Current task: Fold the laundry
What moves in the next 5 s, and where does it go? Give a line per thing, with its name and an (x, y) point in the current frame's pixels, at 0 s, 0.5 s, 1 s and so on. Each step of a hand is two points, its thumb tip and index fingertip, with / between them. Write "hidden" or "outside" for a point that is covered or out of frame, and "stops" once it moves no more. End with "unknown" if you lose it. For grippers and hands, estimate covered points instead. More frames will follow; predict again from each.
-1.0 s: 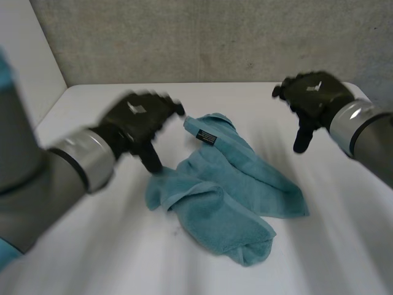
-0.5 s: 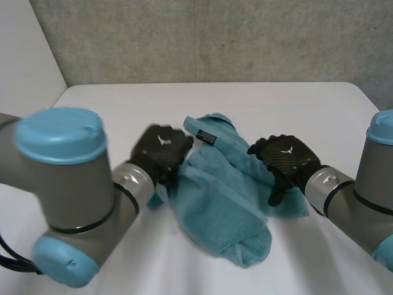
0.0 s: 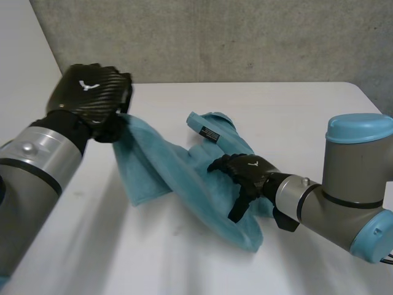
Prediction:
teal towel: (204, 176) (192, 195) (193, 195) (193, 195) (193, 195) (199, 184) (191, 181) (189, 179) (193, 179) (199, 179) (188, 118)
left black-gloved robot hand: (117, 134)/(127, 114) (109, 187)/(124, 150) (148, 227)/(174, 198) (156, 232)/(184, 205) (155, 227)/(181, 202) (106, 192)/(123, 166) (61, 183)/(74, 163) (62, 178)/(73, 158) (66, 174)/(76, 155) (73, 161)/(83, 143) (63, 85)/(70, 67)
right black-gloved robot hand: (233, 219)/(209, 170) (246, 216)/(223, 166) (254, 214)/(231, 164) (257, 217)/(232, 168) (257, 218)/(232, 168) (279, 205)/(253, 157) (284, 214)/(264, 177) (287, 215)/(268, 185) (304, 196)/(288, 176) (342, 167)/(328, 151) (376, 87)/(365, 72)

